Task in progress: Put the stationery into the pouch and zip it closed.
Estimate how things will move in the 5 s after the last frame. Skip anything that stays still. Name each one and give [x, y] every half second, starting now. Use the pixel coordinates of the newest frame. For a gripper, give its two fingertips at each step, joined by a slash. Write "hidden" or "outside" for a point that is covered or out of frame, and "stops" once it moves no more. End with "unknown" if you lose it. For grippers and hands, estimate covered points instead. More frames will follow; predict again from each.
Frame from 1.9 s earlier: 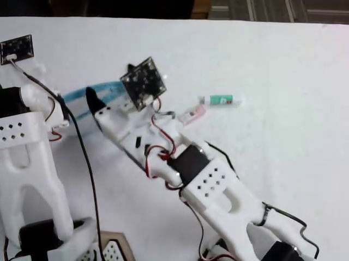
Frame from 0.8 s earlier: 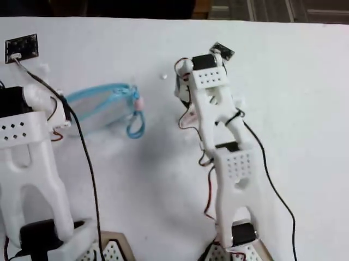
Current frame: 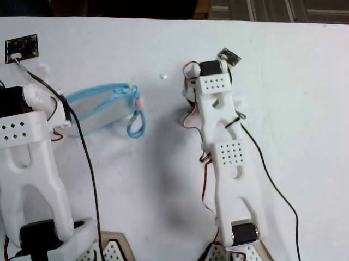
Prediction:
pink eraser: [194, 116] [193, 91] [187, 105] [182, 119] [131, 94] [100, 80] hidden hidden hidden hidden hidden
right gripper: [194, 108]/[202, 116] [194, 83]/[203, 90] [184, 99]/[195, 101] [173, 115]/[188, 113] [122, 85]/[137, 80] [91, 72]/[104, 65] [89, 80]/[117, 67] [157, 84]/[193, 79] [215, 87]/[243, 96] [227, 92]/[246, 103] [228, 95]/[242, 105]

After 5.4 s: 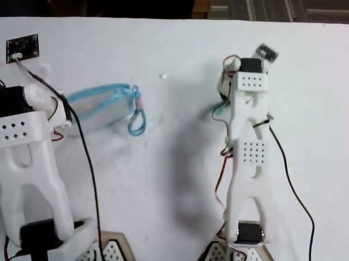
green and white glue stick: [226, 105] [216, 118] [198, 153] [155, 103] [120, 87] [89, 84] hidden hidden hidden hidden hidden
right gripper: [228, 97]/[238, 105] [216, 104]/[227, 110] [194, 138]/[208, 138] [151, 90]/[169, 86] [112, 78]/[130, 69] [76, 79]/[93, 66] [87, 92]/[123, 65] [150, 85]/[182, 68] [150, 127]/[174, 115] [139, 119]/[160, 107] [139, 100]/[152, 89]

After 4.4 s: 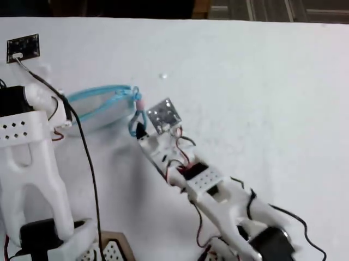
translucent zipper pouch with blue trim: [99, 110] [99, 109] [99, 109] [104, 103] [123, 121] [149, 157] [134, 147] [135, 145] [136, 144] [136, 143] [128, 141]
green and white glue stick: hidden hidden hidden [97, 102] hidden hidden [142, 135] [143, 135] [143, 134] [143, 134] [138, 130]
left gripper: [67, 111]/[65, 106] [67, 111]/[65, 106] [67, 111]/[65, 106] [73, 99]/[70, 95] [85, 80]/[69, 80] [99, 61]/[61, 66] [70, 105]/[28, 113] [125, 121]/[85, 120] [129, 113]/[95, 113] [134, 105]/[105, 105] [128, 102]/[105, 102]
right gripper: [139, 123]/[161, 110] [139, 104]/[153, 93] [156, 86]/[165, 80] [177, 64]/[184, 62] [165, 41]/[172, 35] [131, 17]/[140, 8] [125, 16]/[132, 5] [125, 15]/[132, 4] [125, 16]/[132, 5] [125, 16]/[132, 5] [145, 14]/[153, 4]

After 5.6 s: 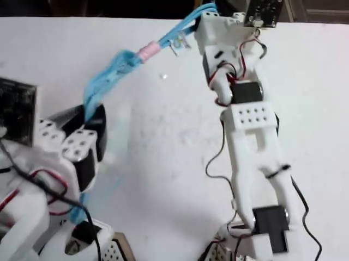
translucent zipper pouch with blue trim: [105, 135] [105, 128] [89, 130] [94, 100] [100, 69] [117, 79] [133, 97] [149, 116] [164, 134] [167, 138] [167, 138]
green and white glue stick: [120, 122] [112, 136] [104, 135] hidden hidden hidden hidden hidden [187, 125] stops
left gripper: [101, 104]/[86, 105] [92, 102]/[74, 104] [74, 105]/[53, 109] [87, 82]/[71, 82] [101, 59]/[90, 55] [119, 77]/[105, 63] [112, 101]/[99, 89] [98, 124]/[89, 116] [85, 148]/[78, 144] [81, 154]/[75, 152] [88, 162]/[84, 159]
right gripper: [203, 7]/[215, 0] [210, 1]/[220, 0] [200, 28]/[221, 14] [201, 66]/[225, 56] [202, 104]/[229, 98] [199, 154]/[210, 151] [199, 168]/[205, 165] [200, 172]/[206, 170] [201, 177]/[206, 174] stops

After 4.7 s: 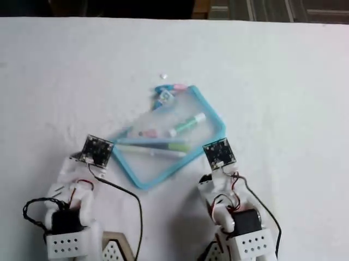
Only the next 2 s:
left gripper: [81, 156]/[75, 154] [91, 164]/[87, 160] stops

